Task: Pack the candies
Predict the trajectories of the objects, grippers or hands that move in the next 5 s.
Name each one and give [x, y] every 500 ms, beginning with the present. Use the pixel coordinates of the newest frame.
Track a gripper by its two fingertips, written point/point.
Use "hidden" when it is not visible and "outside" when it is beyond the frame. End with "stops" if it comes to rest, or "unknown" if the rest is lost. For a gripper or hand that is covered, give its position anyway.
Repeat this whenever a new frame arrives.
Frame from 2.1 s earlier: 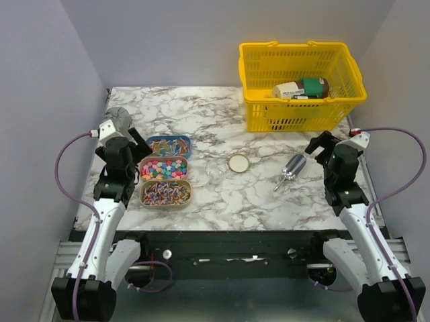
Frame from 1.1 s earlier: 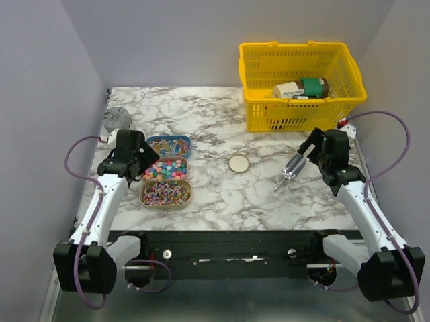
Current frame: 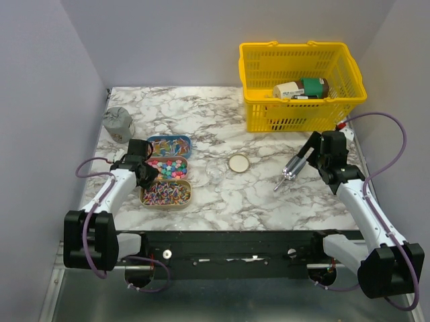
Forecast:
tan tray of swirl candies: [166, 194] [166, 196] [167, 199] [184, 199] [188, 198] stops
pink tray of star candies: [164, 169] [168, 170] [176, 172] [187, 171] stops
blue tray of lollipops: [169, 146] [169, 146] [169, 146] [169, 146] [169, 146] [169, 146] [169, 146] [169, 146] [176, 146] [188, 147] [191, 147]
clear round jar: [216, 170] [216, 170] [216, 170] [222, 170] stops
robot's left gripper: [151, 182]/[155, 176] [155, 179]/[155, 179] [162, 179]/[162, 179] [174, 180]/[174, 180] [174, 178]/[177, 165] [144, 157]/[152, 141] [141, 149]/[147, 145] [143, 150]/[146, 149] [154, 148]/[154, 148] [167, 148]/[167, 148] [166, 155]/[174, 152]
robot's right gripper: [303, 150]/[322, 161] [304, 150]/[323, 162] [305, 151]/[323, 162] [303, 155]/[321, 166] [304, 157]/[322, 168] [304, 157]/[321, 168] [302, 158]/[319, 169] [302, 158]/[319, 170] [298, 163]/[316, 175] [289, 171]/[307, 181] [281, 179]/[297, 187]

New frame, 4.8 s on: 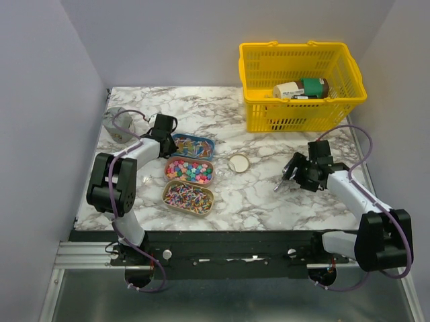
metal scoop: [291, 170] [291, 170] [288, 170] [263, 160] [237, 160] [230, 160] [230, 165] [227, 169] [230, 167] stops
robot's left gripper: [169, 151]/[171, 150] [163, 150]/[174, 145] [159, 140]/[173, 134] [180, 124]/[197, 118] [190, 122]/[206, 120] [207, 140]/[220, 142] [213, 147]/[220, 150] [219, 160]/[219, 160] [223, 157]/[223, 157] [226, 154]/[226, 154] [224, 157]/[224, 157]
robot's right gripper: [284, 178]/[301, 186] [276, 181]/[290, 188] [281, 185]/[281, 185] [267, 172]/[267, 172] [243, 182]/[243, 182] [237, 180]/[237, 180] [242, 180]/[242, 180] [245, 180]/[245, 180] [247, 180]/[248, 179] [246, 178]/[249, 173] [246, 176]/[246, 175]

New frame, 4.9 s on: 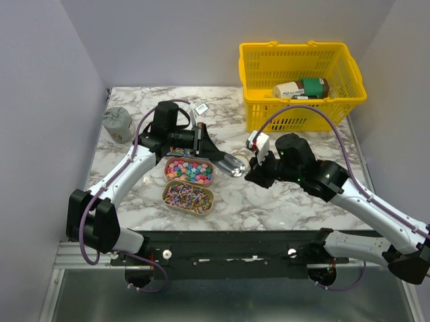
metal scoop: [233, 166] [233, 165] [230, 170] [226, 175] [218, 185] [210, 194] [212, 196] [211, 197] [203, 198] stops
robot's left gripper: [224, 157]/[224, 157] [212, 152]/[221, 151] [206, 157]/[213, 157] [192, 146]/[204, 146] [164, 155]/[176, 150] [148, 182]/[160, 175] [152, 191]/[161, 185] [154, 191]/[163, 185] [159, 190]/[164, 187] stops
robot's right gripper: [246, 175]/[247, 174] [245, 176]/[246, 174] [244, 169]/[245, 168] [239, 178]/[240, 176] [229, 188]/[230, 187] [216, 191]/[217, 190] [222, 196]/[222, 195] [217, 196]/[217, 195] [212, 201]/[212, 200] [209, 200]/[210, 199] [212, 203]/[212, 201]

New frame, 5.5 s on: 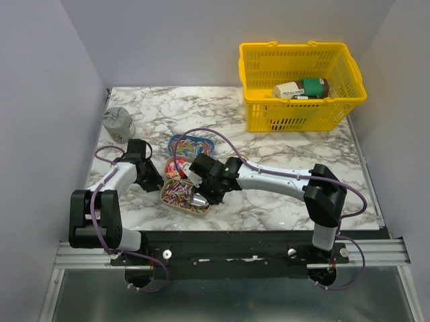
metal scoop: [200, 199] [198, 200] [197, 199] [200, 198] [198, 197] [197, 197] [200, 197] [209, 194] [221, 185] [228, 179] [231, 180]
robot's left gripper: [160, 188]/[164, 185] [160, 188]/[164, 185] [160, 188]/[164, 185] [161, 188]/[165, 185] [161, 187]/[165, 184] [161, 186]/[165, 183] [161, 185]/[165, 182] [160, 184]/[166, 181] [158, 183]/[166, 178] [153, 181]/[165, 173] [151, 179]/[163, 172]
robot's right gripper: [210, 202]/[211, 201] [211, 202]/[211, 201] [207, 200]/[208, 199] [212, 199]/[213, 198] [211, 199]/[211, 198] [209, 199]/[210, 198] [215, 199]/[215, 198] [223, 199]/[223, 198] [236, 190]/[237, 189] [239, 188]/[240, 188] [241, 190]/[242, 189]

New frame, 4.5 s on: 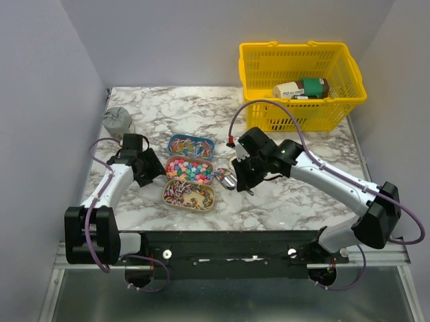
metal scoop: [228, 180] [231, 180] [229, 181] [228, 180] [221, 174] [212, 178] [206, 191] [201, 198] [203, 204] [202, 203] [203, 201]
robot's left gripper: [153, 181]/[165, 173] [151, 179]/[163, 172] [150, 180]/[163, 172] [150, 180]/[163, 172] [150, 180]/[163, 172] [150, 175]/[162, 167] [149, 176]/[161, 168] [149, 182]/[161, 175] [149, 183]/[161, 175] [152, 185]/[161, 179] [156, 189]/[163, 184]
robot's right gripper: [239, 189]/[240, 188] [241, 190]/[242, 190] [238, 186]/[239, 186] [236, 186]/[236, 187] [235, 184]/[236, 184] [219, 191]/[220, 191] [221, 196]/[222, 195] [217, 201]/[217, 200] [218, 207]/[218, 206] [215, 205]/[215, 204] [217, 202]/[217, 200]

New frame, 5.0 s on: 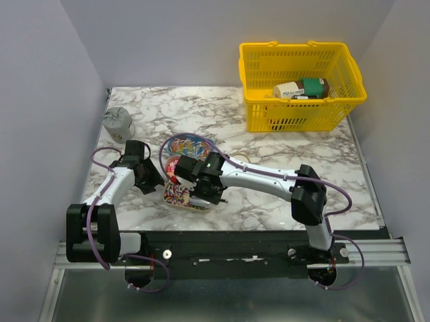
tan tray of swirl candies: [189, 195] [189, 195] [187, 195] [184, 197] [182, 199] stops
metal scoop: [203, 201] [203, 198] [200, 197] [195, 198] [192, 198] [192, 200] [190, 198] [188, 197] [185, 200] [187, 196] [191, 195]
robot's left gripper: [156, 189]/[163, 184] [157, 188]/[163, 184] [162, 185]/[163, 184] [164, 182]/[164, 182] [165, 183]/[165, 183] [149, 188]/[160, 181] [157, 190]/[165, 185] [160, 188]/[167, 184] [156, 191]/[164, 186] [154, 189]/[163, 183] [146, 179]/[156, 173]
robot's right gripper: [217, 202]/[217, 200] [216, 199]/[216, 198] [213, 198]/[213, 197] [207, 200]/[208, 199] [206, 200]/[206, 199] [206, 201]/[206, 200] [203, 199]/[203, 197] [200, 197]/[200, 196] [200, 202]/[201, 201] [203, 201]/[203, 200] [209, 202]/[210, 200]

